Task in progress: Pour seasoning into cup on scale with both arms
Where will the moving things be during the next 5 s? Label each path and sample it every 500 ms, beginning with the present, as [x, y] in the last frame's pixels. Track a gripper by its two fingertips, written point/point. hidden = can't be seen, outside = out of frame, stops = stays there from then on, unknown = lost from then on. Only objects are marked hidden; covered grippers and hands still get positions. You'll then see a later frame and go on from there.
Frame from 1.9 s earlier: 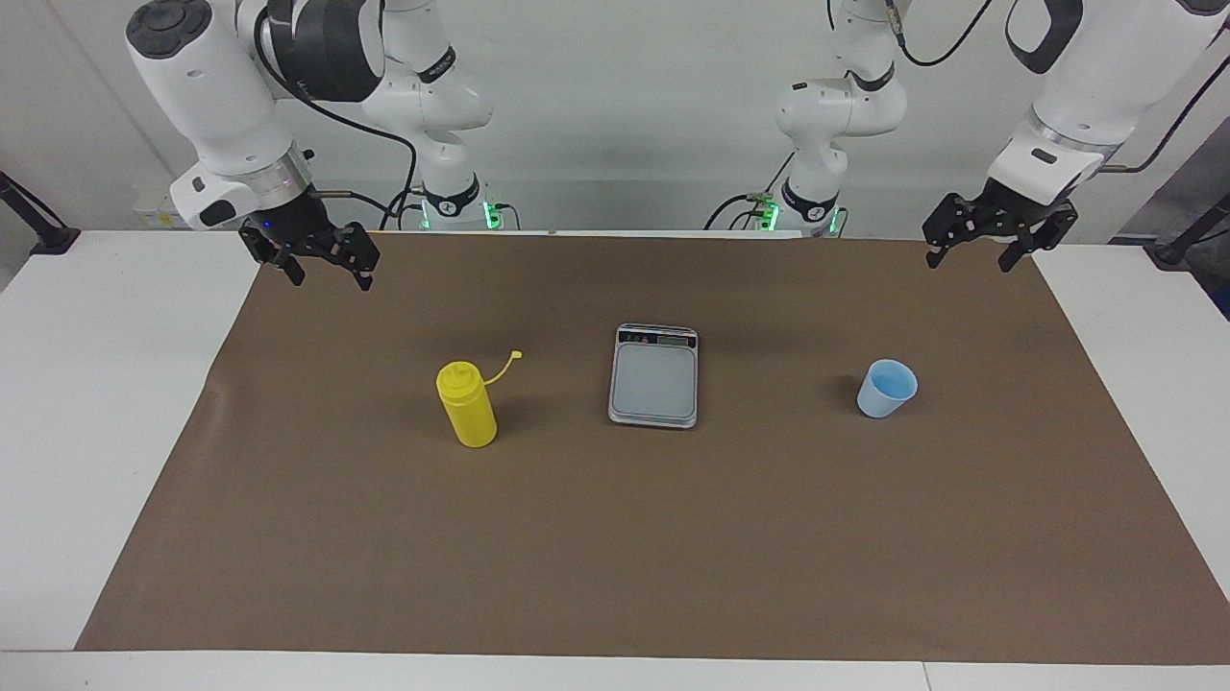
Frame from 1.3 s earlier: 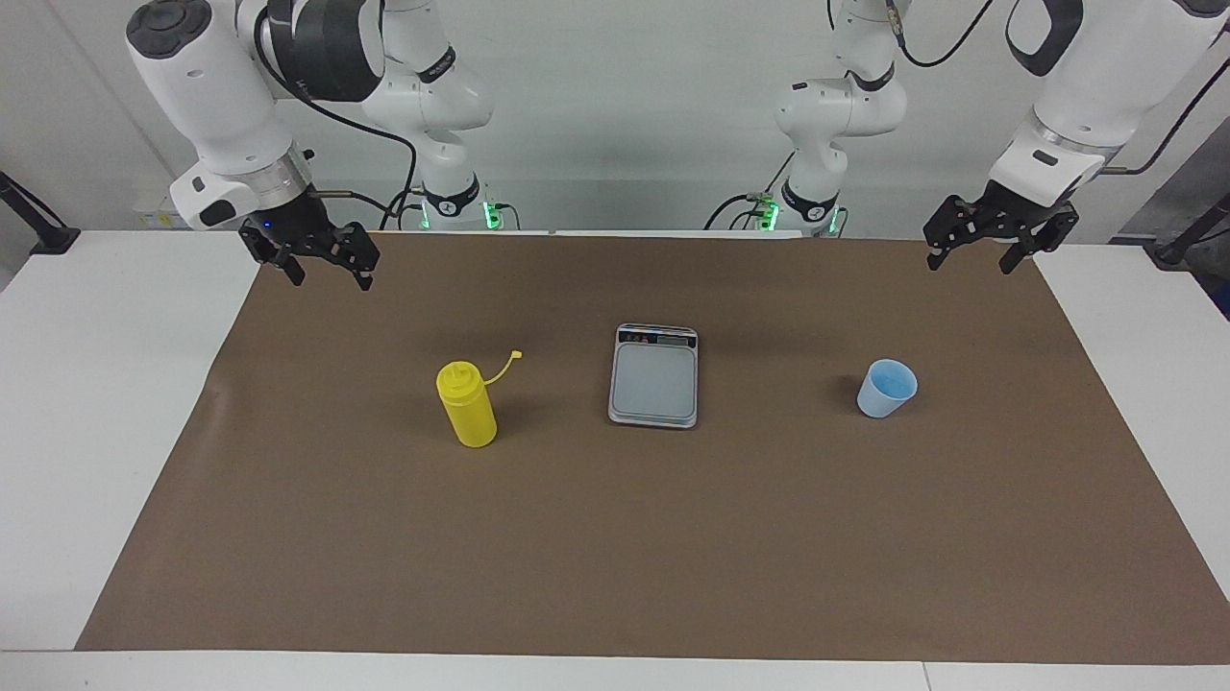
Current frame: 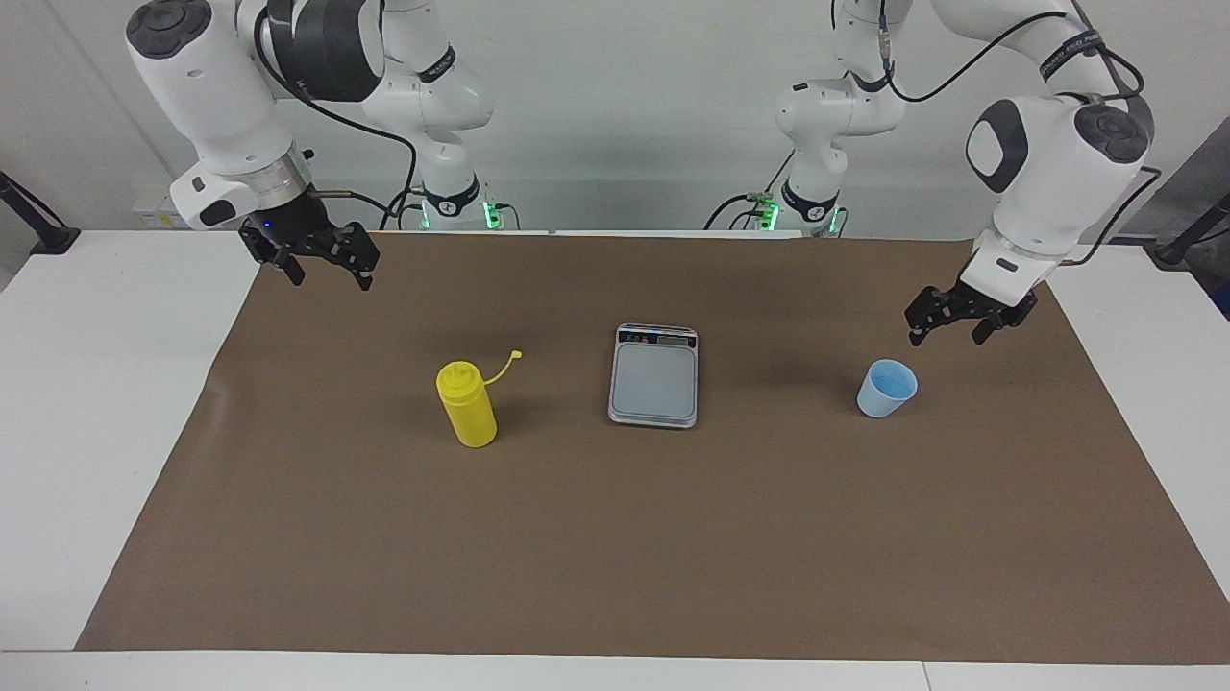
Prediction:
light blue cup: [886, 388] [886, 388] [886, 388] [888, 390] [893, 385] [824, 368] [735, 357] [688, 360] [665, 368] stops
robot's left gripper: [915, 367]/[970, 361] [898, 384]/[948, 376] [892, 387]/[936, 375] [900, 393]/[912, 389] [921, 387]/[923, 386] [854, 374]/[856, 374] [736, 359]/[739, 359] [690, 369]/[692, 369] [675, 375]/[678, 375] [669, 379]/[684, 378] [697, 370]/[752, 363]

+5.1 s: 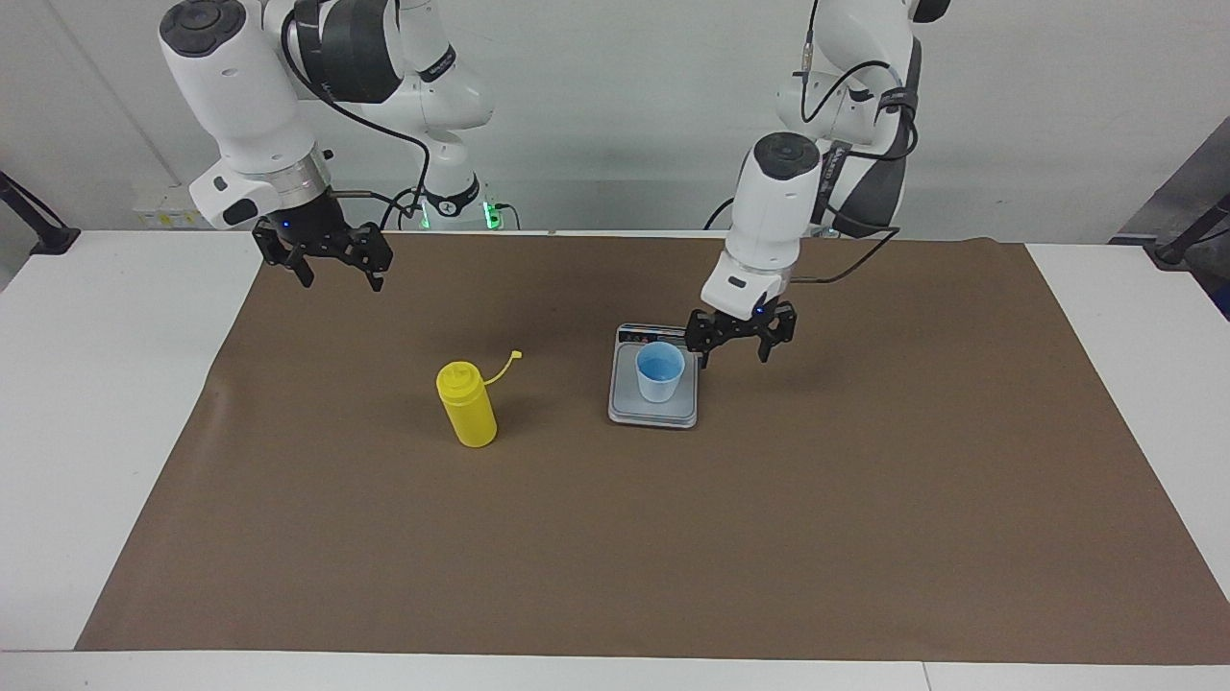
yellow squeeze bottle: [467, 403] [467, 403] [467, 403] [467, 403] [467, 403] [467, 403] [467, 403] [469, 404] [478, 405] [507, 405] [527, 401]
robot's left gripper: [709, 367]/[765, 360] [817, 347]/[879, 344] [927, 331]/[992, 330] [966, 294]/[1036, 292] [953, 272]/[1024, 272] [942, 275]/[1010, 277] [932, 276]/[1000, 278] [933, 276]/[1001, 278] [935, 276]/[1003, 278] stops
robot's right gripper: [310, 282]/[375, 286] [310, 281]/[375, 285] [318, 289]/[384, 276] [340, 334]/[393, 297] [366, 386]/[403, 338] [390, 409]/[420, 361] [431, 424]/[459, 378] [460, 434]/[490, 389] [480, 432]/[503, 399] [514, 434]/[536, 405] [525, 425]/[540, 400]

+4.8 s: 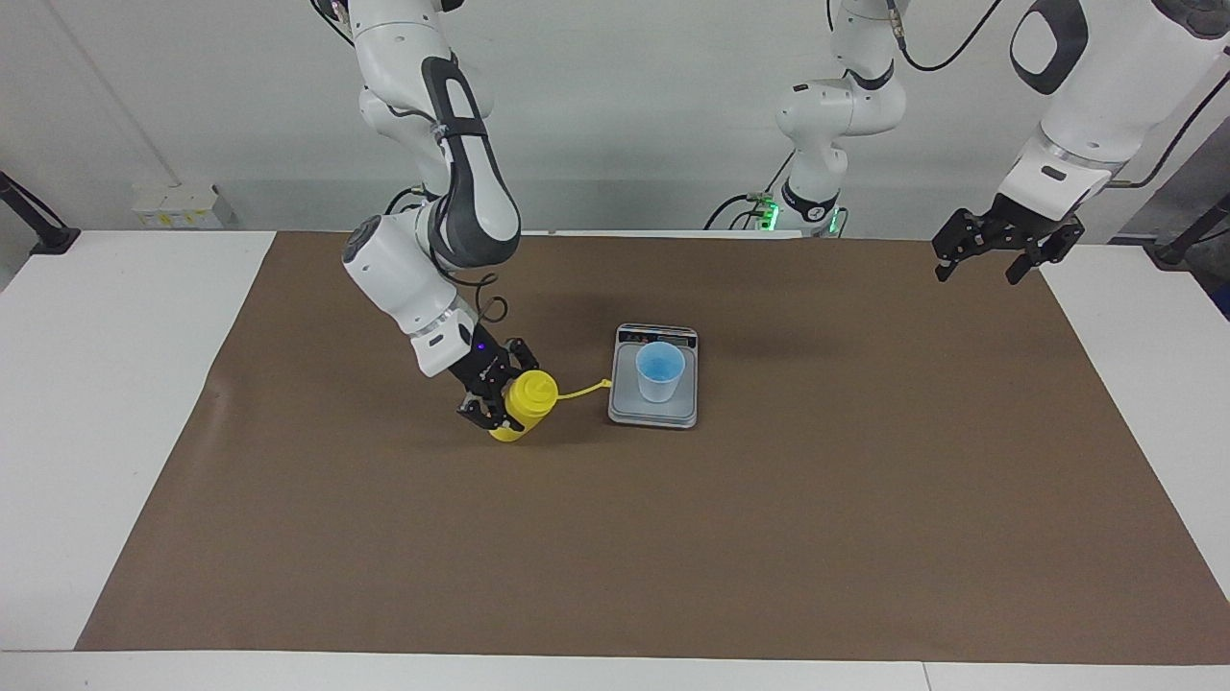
yellow squeeze bottle: [525, 405] [530, 398] [525, 384] [543, 397] [558, 398] [584, 388] [588, 393] [594, 384] [590, 385] [581, 388] [549, 389]
robot's right gripper: [518, 431]/[537, 403] [527, 417]/[538, 392] [523, 404]/[528, 378] [541, 419]/[538, 392] [558, 420]/[551, 394] [592, 409]/[579, 387] [599, 415]/[582, 397] [604, 405]/[585, 390] [603, 405]/[583, 390] [564, 411]/[552, 396] [529, 400]/[532, 382]

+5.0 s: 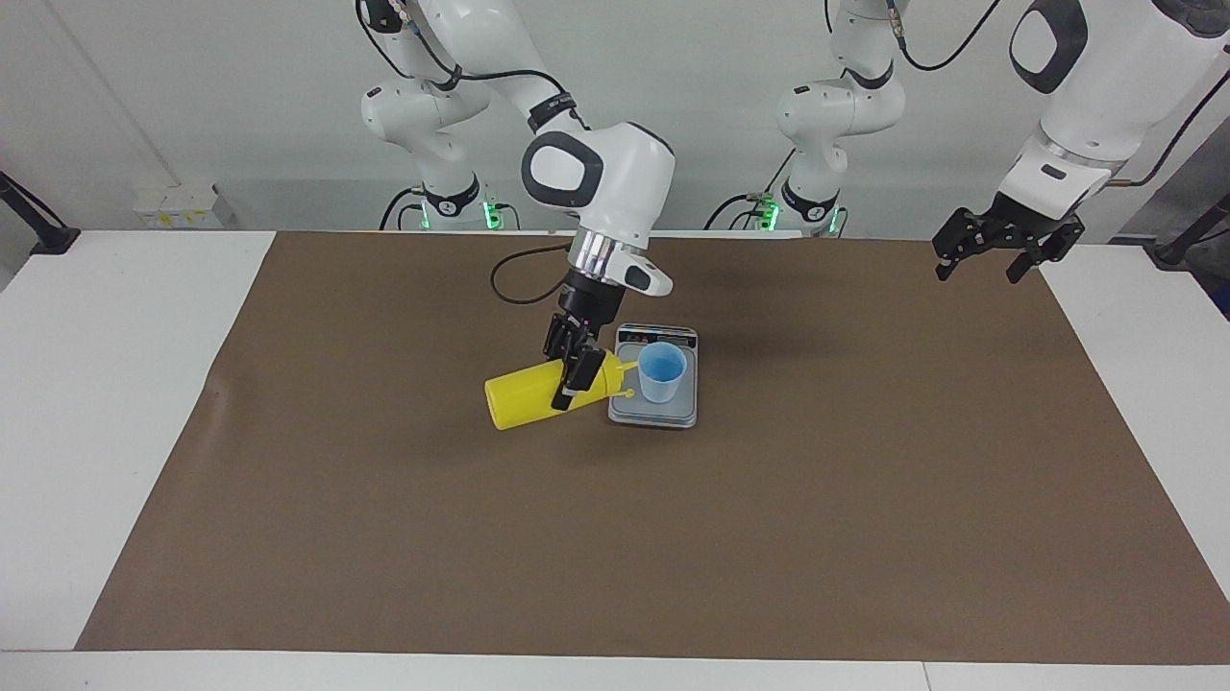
yellow squeeze bottle: [552, 390] [467, 367] [446, 367] [436, 372] [453, 385] [462, 393] stops
robot's left gripper: [945, 275]/[1012, 275] [918, 271]/[984, 272] [925, 267]/[992, 267] stops
robot's right gripper: [530, 401]/[532, 382] [462, 390]/[473, 363] [439, 392]/[455, 363] [434, 397]/[450, 369] [458, 408]/[472, 381] [472, 419]/[487, 393] [460, 427]/[485, 382] [450, 414]/[471, 367] [407, 395]/[423, 350] [378, 394]/[403, 347] [369, 370]/[411, 323]

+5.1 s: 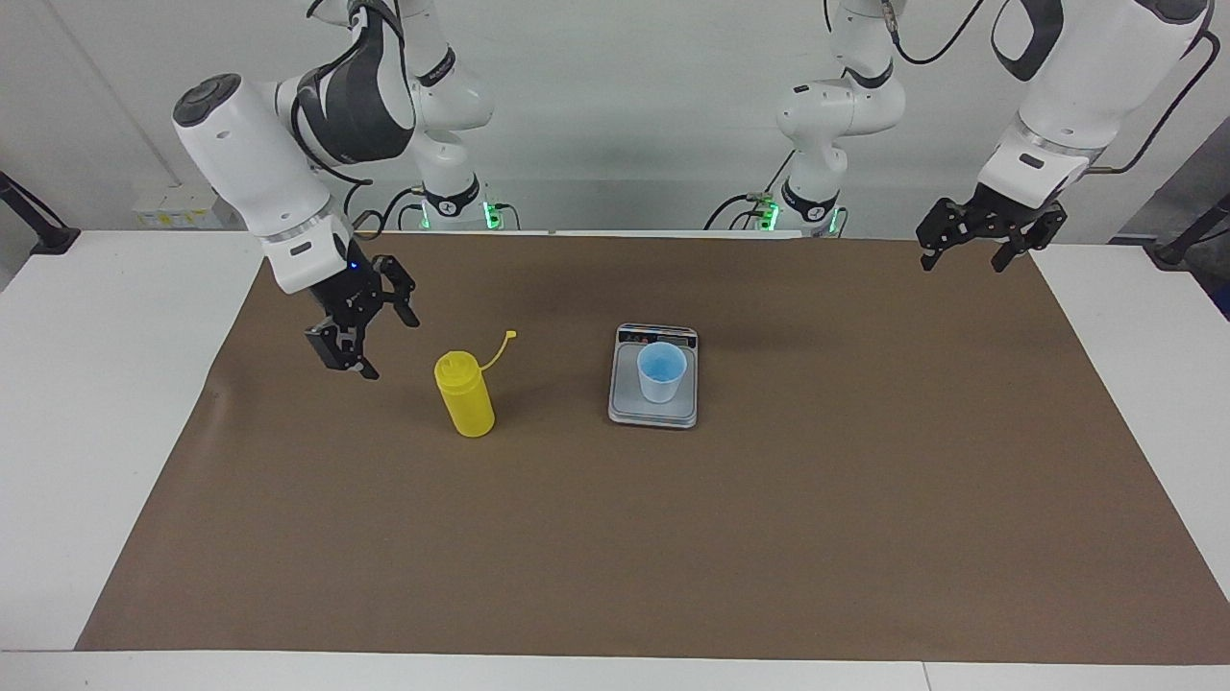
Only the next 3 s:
robot's right gripper: [359, 362]/[409, 317] [347, 314]/[415, 287] [348, 278]/[417, 271] [330, 268]/[399, 265] [328, 265]/[395, 266] stops

